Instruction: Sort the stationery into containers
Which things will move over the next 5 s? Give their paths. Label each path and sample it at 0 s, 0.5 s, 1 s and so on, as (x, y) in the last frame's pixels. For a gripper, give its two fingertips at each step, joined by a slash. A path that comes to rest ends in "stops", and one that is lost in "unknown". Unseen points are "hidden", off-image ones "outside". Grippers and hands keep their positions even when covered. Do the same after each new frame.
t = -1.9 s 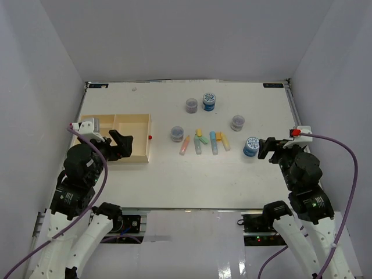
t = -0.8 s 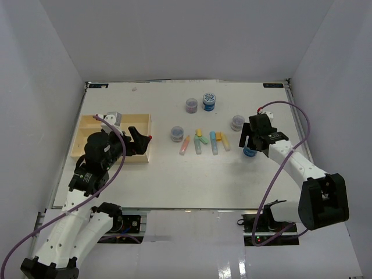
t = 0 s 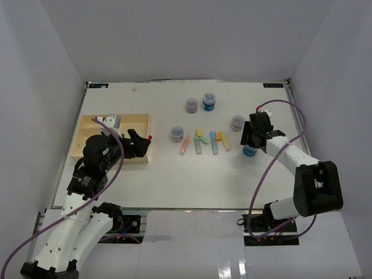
blue jar with patterned lid: (251, 146) (229, 150) (186, 161) (180, 164) (178, 166) (178, 166) (178, 166) (178, 161) (178, 154) (136, 117) (108, 114)
robot's left gripper: (133, 139)/(150, 140) (133, 140)/(151, 140) (131, 142)/(149, 142) (132, 146)/(149, 144) (141, 146)/(158, 143) (167, 156)/(185, 155) (170, 160)/(189, 161) (170, 163)/(186, 164) (170, 155)/(185, 156) (111, 108)/(125, 102) (79, 111)/(90, 103)
robot's right gripper: (246, 141)/(260, 144) (223, 146)/(236, 144) (178, 161)/(188, 152) (170, 168)/(182, 155) (197, 141)/(214, 131) (232, 139)/(252, 136) (233, 140)/(253, 137) (234, 141)/(254, 139) (233, 142)/(253, 139) (226, 145)/(245, 140) (222, 151)/(239, 144)

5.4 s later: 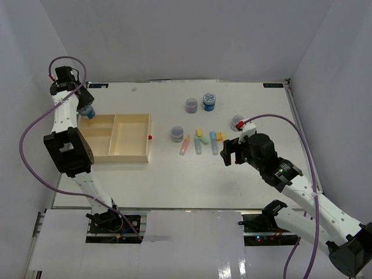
blue jar with patterned lid: (87, 111) (87, 113) (87, 114) (87, 116) (88, 117) (89, 119) (89, 120) (89, 121) (90, 121) hidden hidden
robot's left gripper: (78, 111)/(89, 103) (78, 116)/(88, 107) (79, 116)/(89, 107) (80, 117)/(89, 108) (80, 119)/(91, 110) (81, 121)/(91, 112) (81, 123)/(91, 114) (81, 124)/(92, 114) (82, 123)/(95, 111) (119, 123)/(136, 117) (124, 139)/(141, 135)
robot's right gripper: (221, 152)/(238, 145) (221, 153)/(238, 146) (221, 153)/(238, 146) (221, 153)/(238, 146) (221, 152)/(238, 146) (222, 153)/(239, 146) (222, 152)/(239, 146) (222, 152)/(239, 145) (220, 147)/(237, 140) (211, 107)/(229, 103) (203, 98)/(218, 93)

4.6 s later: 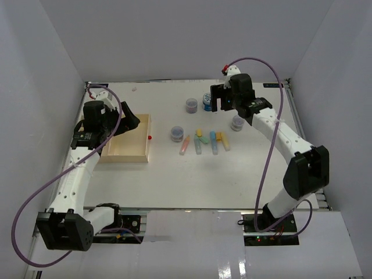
blue jar with patterned lid: (209, 102) (209, 102) (209, 102) (210, 103) (213, 111) (196, 150) (187, 163) stops
robot's left gripper: (121, 126)/(138, 120) (124, 140)/(141, 136) (125, 143)/(142, 139) (126, 143)/(142, 139) (127, 143)/(143, 139) (128, 141)/(144, 136) (129, 142)/(145, 138) (146, 147)/(163, 145) (174, 155)/(193, 160) (176, 158)/(194, 164) (178, 158)/(192, 162)
robot's right gripper: (211, 103)/(228, 100) (203, 98)/(217, 93) (204, 101)/(218, 95) (204, 102)/(214, 98) (210, 111)/(221, 106) (191, 155)/(199, 145) (181, 168)/(189, 156) (187, 159)/(198, 143) (224, 144)/(243, 136) (230, 146)/(251, 140) (230, 147)/(250, 140)

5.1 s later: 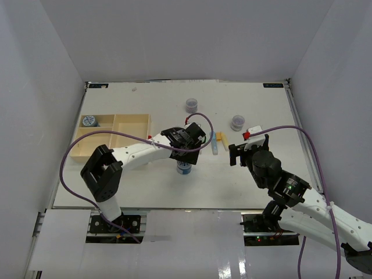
blue jar with patterned lid: (184, 164) (134, 114) (97, 113) (102, 114) (103, 118) (106, 121) hidden hidden hidden hidden hidden
clear jar of paper clips: (238, 123) (238, 123) (238, 123) (238, 123) (238, 123) (238, 123) (238, 123) (238, 123) (237, 126) (220, 137) (188, 166)
robot's left gripper: (178, 158)/(192, 162) (131, 113)/(145, 111) (87, 110)/(100, 104) (93, 112)/(106, 106) (95, 118)/(107, 112) (95, 118)/(110, 110) (108, 122)/(125, 114) (125, 139)/(143, 136) (127, 144)/(144, 141) stops
robot's right gripper: (230, 147)/(250, 140) (226, 149)/(246, 141) (222, 152)/(241, 143) (222, 152)/(240, 143) (221, 153)/(240, 143) (221, 153)/(239, 144) (233, 129)/(252, 129) (231, 116)/(248, 117) (232, 120)/(244, 119) (219, 129)/(231, 125) (180, 166)/(188, 156)

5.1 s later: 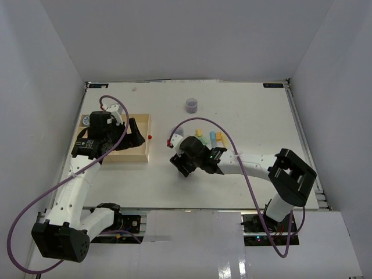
clear jar of paper clips: (185, 170) (185, 171) (185, 171) (185, 171) (185, 171) (183, 167) (128, 135) (95, 132) (90, 137) stops
robot's left gripper: (126, 143)/(144, 140) (131, 145)/(149, 142) (163, 156)/(181, 158) (176, 164)/(194, 169) (176, 168)/(193, 172) (178, 165)/(191, 168) (120, 131)/(134, 126) (85, 135)/(96, 126) (83, 140)/(93, 131) (80, 142)/(90, 132) (80, 143)/(92, 131)
robot's right gripper: (179, 168)/(187, 158) (175, 171)/(186, 156) (212, 140)/(230, 132) (234, 142)/(255, 138) (235, 144)/(255, 140) (232, 147)/(252, 142) (229, 150)/(247, 143) (227, 155)/(245, 148) stops

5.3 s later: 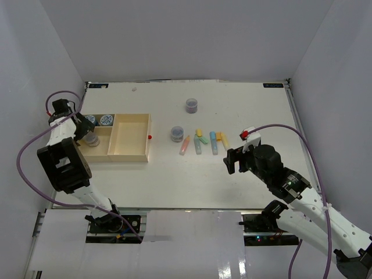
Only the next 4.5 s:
clear jar of paper clips: (177, 134) (177, 134) (177, 134) (177, 134) (177, 134) (173, 127) (141, 124) (103, 131) (100, 136) (101, 137)
robot's left gripper: (79, 144)/(91, 131) (134, 114)/(151, 110) (177, 130)/(194, 133) (175, 127)/(192, 129) (171, 129)/(187, 132) (172, 132)/(185, 134) (123, 113)/(137, 109) (93, 138)/(106, 131) stops

